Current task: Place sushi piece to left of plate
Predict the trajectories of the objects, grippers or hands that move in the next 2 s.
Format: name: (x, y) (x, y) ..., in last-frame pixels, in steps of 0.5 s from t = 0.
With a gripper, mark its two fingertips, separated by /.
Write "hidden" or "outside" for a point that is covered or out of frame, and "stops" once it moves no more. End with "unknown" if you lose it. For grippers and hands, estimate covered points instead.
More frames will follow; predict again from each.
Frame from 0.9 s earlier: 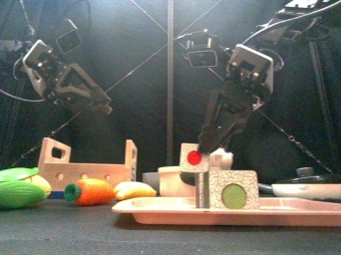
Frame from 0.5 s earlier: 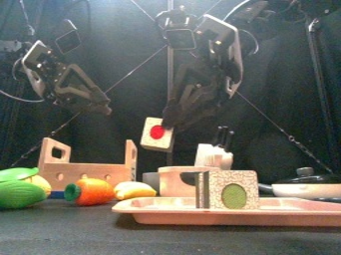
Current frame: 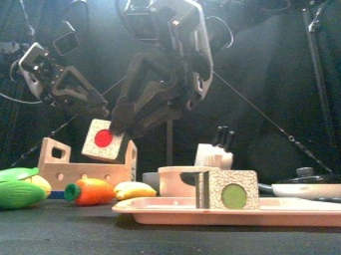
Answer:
sushi piece with red center: (106, 141) (73, 165) (75, 175) (77, 185) (78, 195)
right gripper: (115, 134)/(125, 140) (82, 153)/(98, 159) (81, 161)/(99, 166) (81, 169)/(100, 173) (81, 177)/(101, 180)

